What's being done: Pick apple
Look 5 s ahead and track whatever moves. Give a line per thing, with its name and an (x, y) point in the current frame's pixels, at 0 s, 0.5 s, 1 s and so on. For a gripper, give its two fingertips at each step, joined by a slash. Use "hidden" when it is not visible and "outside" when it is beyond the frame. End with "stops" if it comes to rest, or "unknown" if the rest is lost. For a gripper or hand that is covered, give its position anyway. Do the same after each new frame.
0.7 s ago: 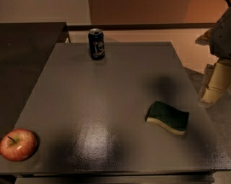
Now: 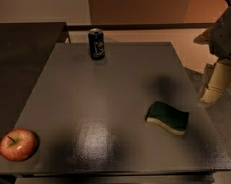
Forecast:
red apple: (18, 145) (18, 145) (18, 145) (18, 145) (18, 145) (18, 145) (18, 145) (18, 145) (18, 145) (16, 145) (13, 139)
robot gripper: (194, 41)/(202, 105) (181, 41)/(194, 107) (149, 51)/(165, 114) (110, 66)/(127, 124) (78, 82)/(98, 138) (54, 100)/(79, 156) (37, 109)/(63, 164) (23, 112)/(49, 167) (16, 123)/(35, 164) (11, 132)/(25, 159) (8, 127)/(21, 153)

